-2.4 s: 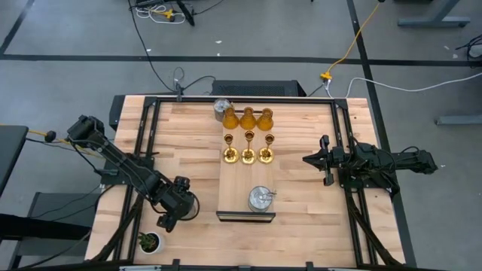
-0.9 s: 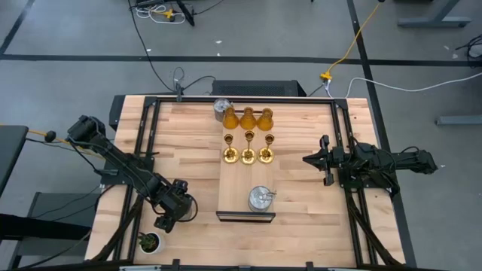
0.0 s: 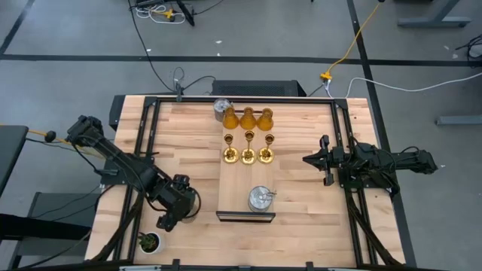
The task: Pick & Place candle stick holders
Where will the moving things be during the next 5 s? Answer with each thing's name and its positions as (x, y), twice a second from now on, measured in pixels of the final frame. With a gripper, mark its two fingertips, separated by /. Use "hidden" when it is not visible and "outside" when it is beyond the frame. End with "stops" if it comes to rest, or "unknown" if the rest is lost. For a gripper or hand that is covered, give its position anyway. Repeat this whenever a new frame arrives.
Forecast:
silver lidded glass jar: (186, 210) (196, 201) (206, 191) (220, 190) (228, 192) (230, 194) (231, 196) stops
robot's left gripper: (189, 201)/(182, 222) (194, 186)/(191, 208) (204, 178)/(201, 200) (220, 175)/(219, 198) (225, 179)/(227, 201) (229, 181)/(231, 203) (230, 181)/(231, 203) (231, 185)/(231, 207) stops

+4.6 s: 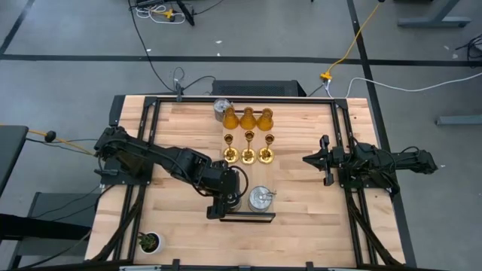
robot's left gripper: (232, 188)/(231, 211) (233, 185)/(232, 208) (234, 184)/(231, 208) (233, 185)/(230, 208) (232, 180)/(228, 204) (222, 178)/(220, 198) (217, 181)/(216, 192) (213, 183)/(213, 185) (209, 189)/(209, 190) (218, 197)/(218, 197) (222, 198)/(222, 199)

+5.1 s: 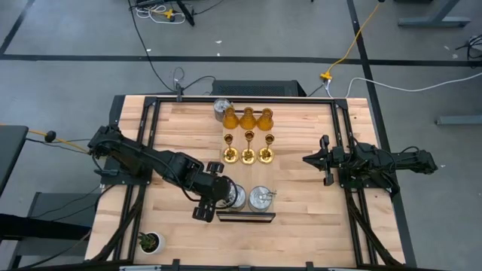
robot's left gripper: (222, 199)/(222, 199) (222, 199)/(222, 199) (211, 191)/(211, 191) (205, 181)/(205, 181) (198, 174)/(198, 174) (200, 166)/(200, 166) (203, 167)/(203, 167) (200, 166)/(200, 167) (197, 168)/(197, 168) (195, 168)/(195, 169) (193, 168)/(193, 169)

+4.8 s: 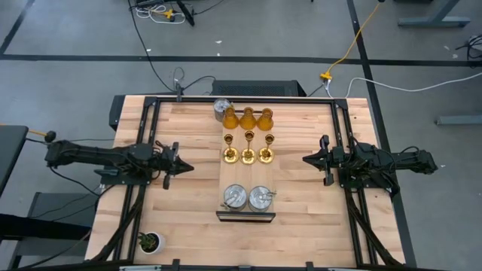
robot's left gripper: (194, 169)/(193, 169) (192, 166)/(192, 167) (189, 163)/(189, 164) (188, 162)/(188, 163) (188, 162)/(188, 162) (188, 162)/(188, 162) (188, 162)/(188, 162) (188, 162)/(188, 162) (188, 162)/(188, 162) (187, 161)/(187, 161) (185, 139)/(185, 144)

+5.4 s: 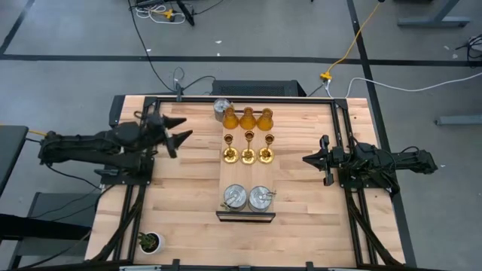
robot's left gripper: (187, 120)/(192, 131) (196, 100)/(205, 114) (195, 86)/(204, 99) (194, 78)/(204, 89) (203, 77)/(212, 85) (211, 81)/(219, 91) (212, 93)/(219, 104) (216, 98)/(222, 108) (218, 99)/(225, 110) stops

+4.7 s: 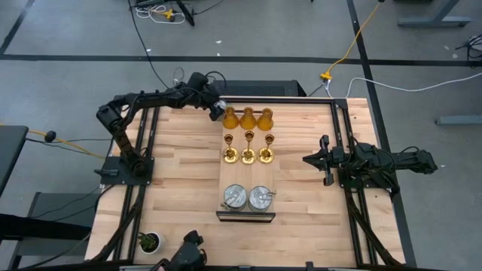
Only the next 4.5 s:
silver lidded glass jar: (221, 110) (220, 109) (218, 108) (217, 108) (216, 107) (215, 107) (215, 108) (210, 106) (205, 106) (201, 108)
robot's left gripper: (220, 100)/(227, 111) (221, 98)/(229, 110) (214, 96)/(224, 107) (212, 97)/(222, 107) (211, 97)/(221, 107) (211, 97)/(221, 107) (211, 100)/(221, 109) (205, 97)/(215, 107) (196, 93)/(208, 103) (193, 97)/(204, 108)

